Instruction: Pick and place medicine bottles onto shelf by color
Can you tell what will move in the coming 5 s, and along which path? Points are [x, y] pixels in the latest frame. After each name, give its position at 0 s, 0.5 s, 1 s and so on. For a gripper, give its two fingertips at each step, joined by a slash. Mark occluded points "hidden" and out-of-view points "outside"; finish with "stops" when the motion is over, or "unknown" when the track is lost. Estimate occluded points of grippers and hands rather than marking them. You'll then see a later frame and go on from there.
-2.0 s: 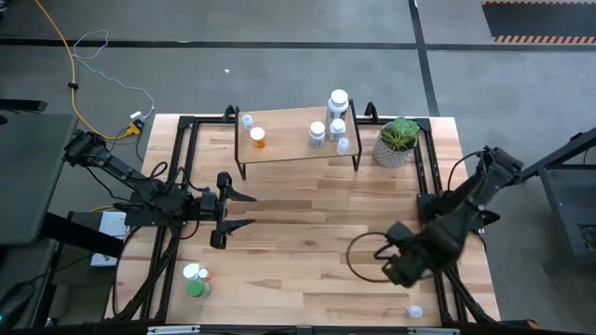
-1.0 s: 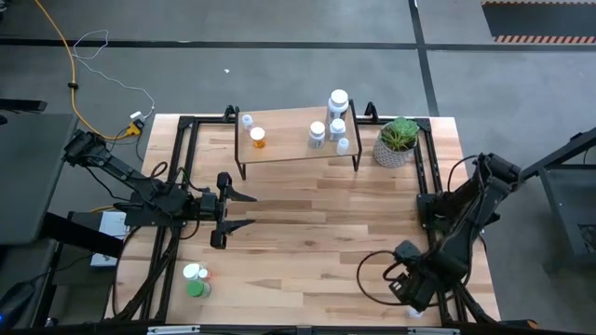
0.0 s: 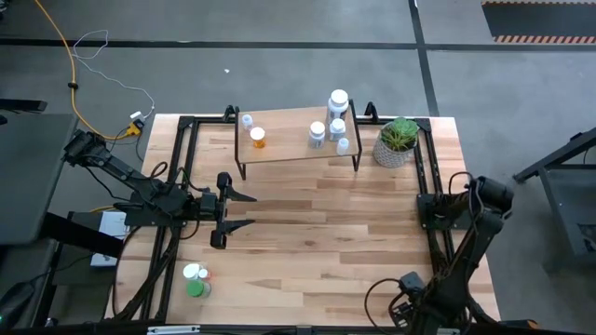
robot's right gripper: [411, 315]/[424, 309] [409, 317]/[423, 311] [411, 316]/[425, 311] [414, 315]/[421, 312] [365, 302]/[370, 296] [320, 228]/[324, 222] [330, 158]/[337, 155] [331, 151]/[338, 148] [329, 150]/[337, 147] stops

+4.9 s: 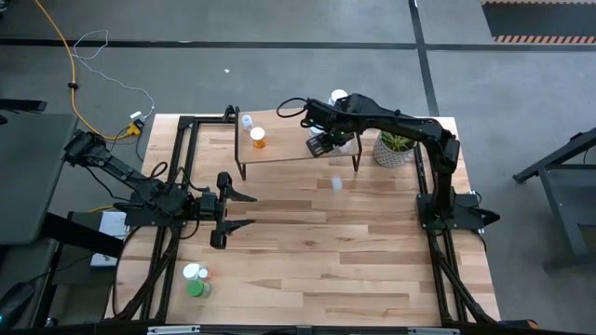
small white medicine bottle: [336, 184] hidden [332, 171] hidden hidden hidden hidden hidden [323, 215] [316, 225] [309, 235]
robot's left gripper: [257, 201]/[256, 220] [257, 202]/[256, 221] [257, 204]/[255, 223] [257, 204]/[255, 223] [257, 203]/[256, 222] [257, 204]/[256, 223] [257, 204]/[256, 223] [257, 204]/[256, 223] [268, 220]/[265, 239] [299, 225]/[298, 242] [307, 229]/[305, 246]
robot's right gripper: [327, 146]/[336, 141] [333, 177]/[340, 169] [339, 207]/[345, 199] [328, 181]/[336, 177] [334, 171]/[342, 167] [331, 178]/[339, 174] [331, 181]/[336, 178] [346, 214]/[349, 210] [329, 223]/[332, 218] [320, 237]/[322, 231] [313, 242]/[314, 235]

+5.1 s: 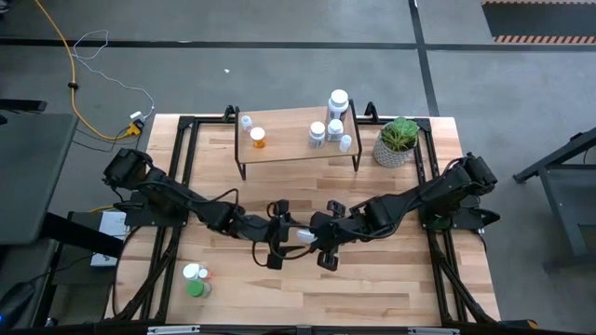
small white medicine bottle: [307, 237] [298, 230] [289, 222] [280, 214] [282, 214] [284, 216] [292, 211] [291, 203] stops
robot's left gripper: [308, 228]/[306, 246] [308, 232]/[307, 242] [299, 218]/[299, 227] [281, 208]/[281, 218] [284, 210]/[283, 220] [284, 211]/[283, 220] [293, 206]/[293, 216] [291, 198]/[292, 207] stops
robot's right gripper: [312, 242]/[314, 236] [312, 243]/[313, 235] [317, 235]/[320, 223] [338, 238]/[343, 228] [298, 229]/[300, 217] [293, 225]/[297, 207] [292, 223]/[295, 205] [292, 218]/[295, 198] [294, 210]/[296, 192] [292, 201]/[298, 185] [292, 202]/[295, 186]

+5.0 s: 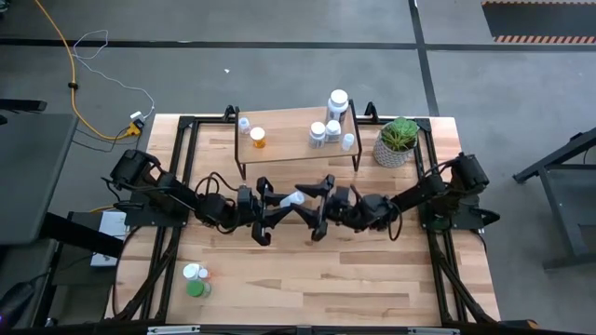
small white medicine bottle: [292, 200] [292, 199] [293, 198] [299, 194] [319, 180] [328, 166] [332, 161] [331, 160] [331, 160] [332, 158] [334, 153]
robot's left gripper: [293, 198]/[293, 207] [293, 197]/[293, 205] [293, 195]/[294, 205] [290, 194]/[291, 210] [267, 187]/[267, 203] stops
robot's right gripper: [292, 202]/[295, 186] [292, 199]/[295, 187] [292, 197]/[294, 189] [294, 195]/[296, 186] [316, 173]/[323, 167] [326, 156]/[333, 152] [326, 157]/[334, 154] [325, 157]/[332, 153] [324, 157]/[331, 153] [325, 156]/[333, 152] [328, 149]/[336, 146]

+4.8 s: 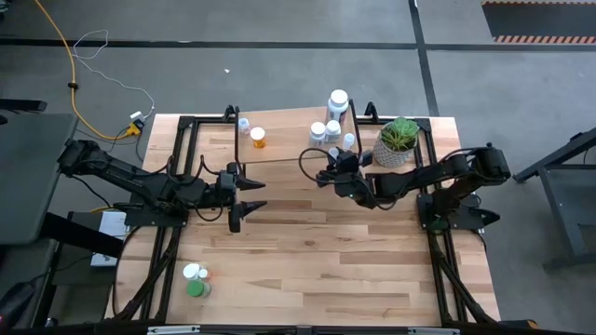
small white medicine bottle: [333, 155] [335, 149] [333, 144] stops
robot's right gripper: [327, 152]/[335, 149] [329, 144]/[337, 142] [329, 140]/[336, 138] [329, 139]/[337, 137] [329, 139]/[337, 137] [331, 138]/[338, 136] [330, 138]/[338, 136] [330, 138]/[337, 136] [330, 138]/[337, 136] [329, 139]/[338, 136] [326, 141]/[338, 137]

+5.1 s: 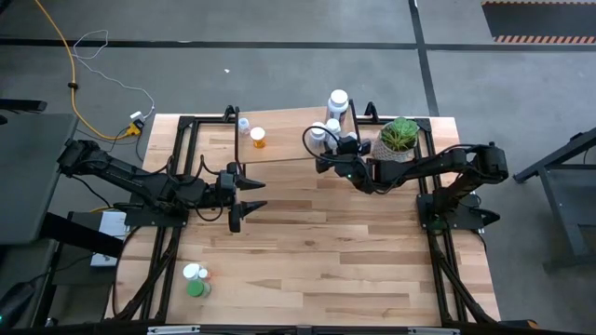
robot's left gripper: [266, 186]/[268, 201] [266, 186]/[268, 201] [266, 185]/[268, 202] [263, 191]/[263, 209] [258, 191]/[255, 208] [258, 199]/[256, 216] [259, 201]/[258, 218] [247, 224]/[241, 240] [199, 252]/[195, 268] [187, 261]/[181, 278] [193, 260]/[185, 275]
robot's right gripper: [324, 142]/[336, 138] [319, 143]/[331, 137] [320, 158]/[330, 147] [326, 211]/[329, 197] stops

